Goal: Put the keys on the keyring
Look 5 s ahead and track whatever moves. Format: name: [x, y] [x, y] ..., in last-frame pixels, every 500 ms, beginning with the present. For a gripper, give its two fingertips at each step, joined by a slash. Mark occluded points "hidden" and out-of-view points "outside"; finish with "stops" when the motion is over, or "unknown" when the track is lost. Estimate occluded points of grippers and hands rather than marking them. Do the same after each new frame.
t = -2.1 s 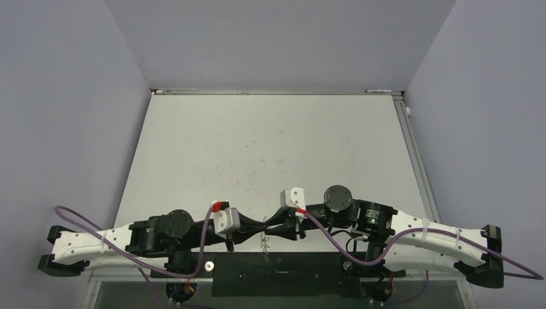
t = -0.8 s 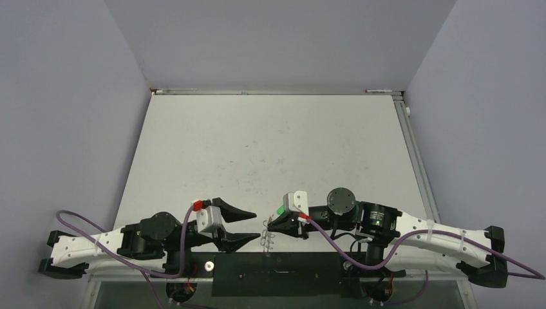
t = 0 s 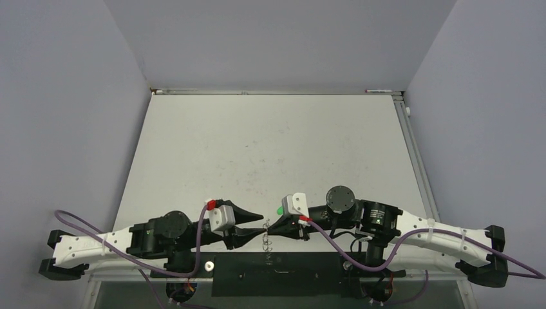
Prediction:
large metal keyring with small rings: [268, 242] [264, 239] [265, 239] [270, 229] [272, 222] [273, 223] [270, 224] [267, 225] [266, 224] [278, 216] [288, 198]
robot's left gripper: [264, 217]/[267, 228] [269, 221]/[270, 224] [270, 220]/[270, 222] [269, 209]/[270, 211] [265, 210]/[266, 211] [265, 211]/[266, 213] [265, 212]/[266, 214] [265, 211]/[266, 213] [262, 204]/[268, 219] [249, 190]/[264, 213] [242, 194]/[261, 207]
robot's right gripper: [268, 233]/[267, 230] [268, 234]/[268, 230] [269, 233]/[269, 225] [270, 216]/[272, 206] [268, 214]/[269, 207] [267, 215]/[268, 207] [267, 213]/[269, 204] [265, 215]/[265, 211] [266, 213]/[267, 210] [274, 208]/[274, 205] [298, 177]/[300, 175]

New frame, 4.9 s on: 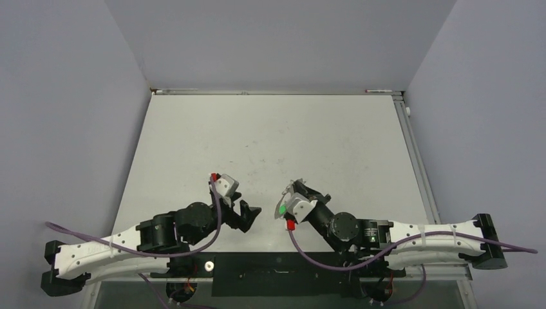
large metal keyring with small rings: [285, 200] [306, 189] [320, 184] [326, 184] [330, 178] [326, 183] [299, 214] [279, 234] [273, 238] stops
key with green tag: [282, 210] [287, 210] [290, 210] [290, 211] [291, 212] hidden [268, 202] [266, 212] [272, 222] stops
robot's left gripper: [241, 194]/[260, 208] [261, 200]/[276, 205] [279, 198]/[290, 200] [284, 202]/[291, 203] [287, 201]/[288, 202] [275, 196]/[276, 196] [265, 194]/[266, 195] [266, 213]/[266, 214] [272, 219]/[273, 221] [272, 220]/[272, 222] [271, 224]/[272, 226]
robot's right gripper: [294, 182]/[296, 180] [326, 161]/[329, 160] [333, 164]/[336, 163] [337, 165]/[340, 164] [338, 166]/[341, 165] [334, 171]/[337, 169] [303, 197]/[304, 194] [281, 224]/[281, 221] [276, 227]/[276, 224] stops

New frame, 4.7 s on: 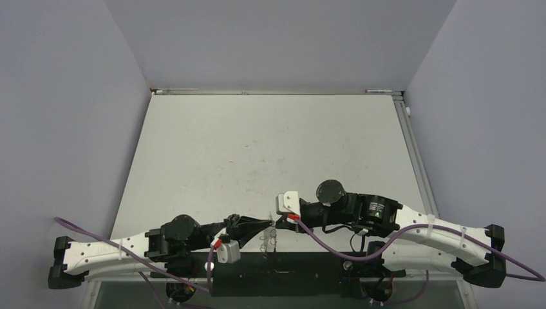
large metal keyring with small rings: [270, 237] [273, 237] [277, 236] [271, 237] [272, 238] [273, 239] [279, 240] [273, 233] [276, 231] [288, 229] [280, 226]
key with green tag: [272, 224] [272, 224] [273, 224] [271, 228] [272, 230] [275, 233] [278, 236] [273, 219] stops
robot's left gripper: [272, 222]/[272, 224] [272, 225]/[272, 227] [268, 220]/[269, 222] [271, 222]/[272, 224] [272, 223]/[273, 225] [274, 227]/[274, 229] [275, 229]/[275, 231] [269, 217]/[270, 219] [269, 216]/[270, 218] [271, 215]/[273, 225] [267, 211]/[270, 225]
robot's right gripper: [276, 226]/[276, 223] [276, 225]/[276, 222] [279, 228]/[279, 225] [276, 228]/[276, 225] [278, 230]/[278, 228] [279, 232]/[278, 229] [281, 232]/[280, 229] [281, 223]/[281, 220] [282, 222]/[282, 219] [284, 217]/[284, 214] [283, 217]/[283, 214]

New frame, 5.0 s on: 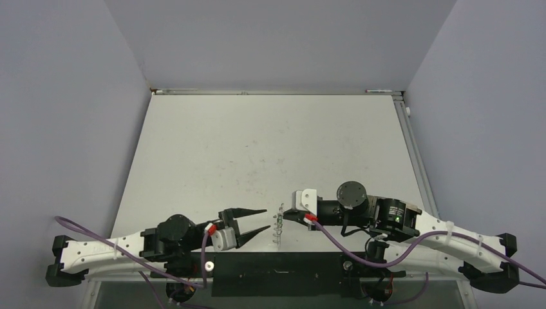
robot's left gripper: [267, 211]/[270, 224] [275, 211]/[278, 222] [274, 210]/[277, 218] [278, 215]/[279, 217] [277, 210]/[278, 212] [279, 209]/[279, 211] [278, 208]/[279, 210] [278, 208]/[279, 210] [277, 207]/[279, 211] [265, 195]/[271, 213] [275, 201]/[278, 210]
robot's right gripper: [283, 216]/[283, 213] [281, 216]/[281, 213] [281, 218]/[280, 215] [279, 218]/[279, 215] [283, 215]/[285, 196] [275, 213]/[277, 199] [277, 214]/[278, 205] [279, 214]/[280, 206] [279, 211]/[279, 207] [284, 204]/[285, 201] [280, 211]/[280, 208]

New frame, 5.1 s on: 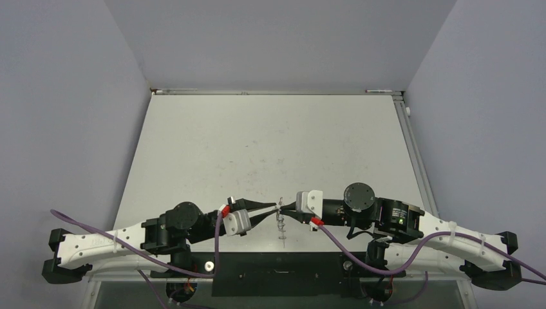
large metal keyring with small rings: [281, 220] [279, 221] [281, 223] [282, 223] [284, 214] [288, 210] [289, 205] [286, 212] [281, 226] [280, 224] [279, 222]
key with green tag: [279, 212] [277, 212] [278, 211] [278, 208] [281, 204] [286, 200] [286, 198] [282, 204] [276, 214] stops
robot's left gripper: [276, 204]/[278, 209] [271, 203]/[274, 213] [275, 207]/[277, 212] [277, 207]/[277, 209] [279, 201]/[280, 202] [284, 196]/[285, 198] [282, 195]/[288, 211] [264, 199]/[269, 217] [276, 209]/[277, 216] [276, 206]/[278, 214] [278, 209]/[278, 211]
robot's right gripper: [280, 212]/[280, 208] [280, 212]/[280, 208] [279, 213]/[279, 209] [281, 207]/[282, 204] [283, 196]/[284, 193] [287, 187]/[288, 184] [289, 182]/[291, 180] [285, 203]/[285, 200] [277, 212]/[278, 209] stops

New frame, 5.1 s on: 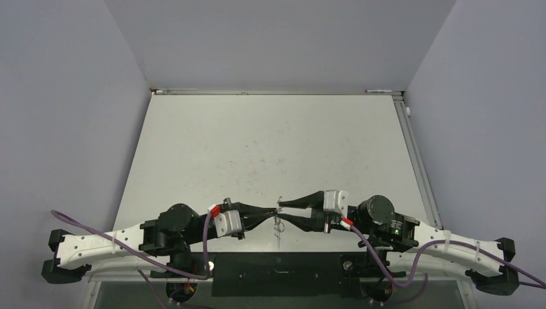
large metal keyring with small rings: [279, 221] [282, 220] [282, 224] [284, 220] [285, 213] [283, 211] [282, 211] [283, 208] [286, 200] [291, 190] [294, 184]
key with green tag: [278, 213] hidden hidden hidden [280, 206] [279, 205] [279, 203] [280, 193] hidden hidden hidden
robot's left gripper: [277, 209]/[278, 211] [279, 209]/[279, 211] [278, 211]/[278, 213] [276, 212]/[276, 214] [267, 198]/[272, 216] [274, 200]/[277, 209] [279, 203]/[279, 205] [280, 192]/[281, 194] [286, 187]/[287, 189] [294, 180]/[295, 182] [293, 179]/[294, 180]
robot's right gripper: [277, 214]/[279, 203] [279, 210]/[283, 187] [280, 214]/[280, 209] [277, 215]/[277, 211] [284, 208]/[284, 204] [283, 206]/[283, 202] [282, 204]/[283, 201] [283, 187]/[284, 184] [290, 176]/[292, 174] [296, 168]/[299, 167] [297, 168]/[299, 166]

